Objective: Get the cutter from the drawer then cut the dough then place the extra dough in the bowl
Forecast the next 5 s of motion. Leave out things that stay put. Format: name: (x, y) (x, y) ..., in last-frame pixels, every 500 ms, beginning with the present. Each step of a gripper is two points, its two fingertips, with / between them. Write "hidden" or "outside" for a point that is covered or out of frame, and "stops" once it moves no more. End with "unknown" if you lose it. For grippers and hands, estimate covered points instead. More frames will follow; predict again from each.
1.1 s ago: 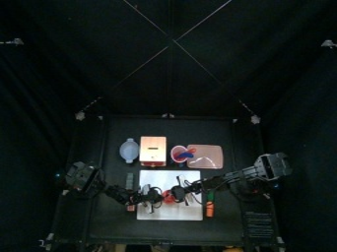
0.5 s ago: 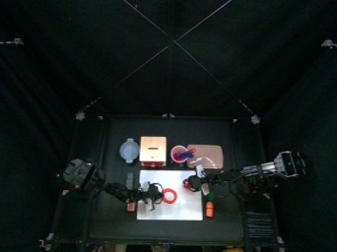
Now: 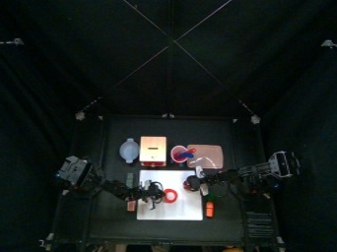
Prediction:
red dough ring: (170, 196) (166, 194) (166, 194) (166, 194) (166, 194) (166, 191) (164, 181) (162, 171) (156, 157) (135, 144) (130, 151)
robot's left gripper: (164, 189)/(165, 195) (166, 186)/(167, 192) (166, 182)/(166, 191) (164, 181)/(164, 191) (164, 182)/(164, 192) (165, 183)/(165, 192) (165, 185)/(165, 192) (166, 174)/(166, 181) (150, 148)/(151, 156) (127, 141)/(131, 147) (124, 139)/(130, 148)
robot's right gripper: (187, 188)/(185, 180) (185, 190)/(183, 180) (184, 189)/(182, 179) (181, 189)/(179, 179) (180, 188)/(178, 178) (180, 188)/(178, 178) (180, 186)/(178, 176) (179, 181)/(177, 170) (177, 179)/(176, 168) stops

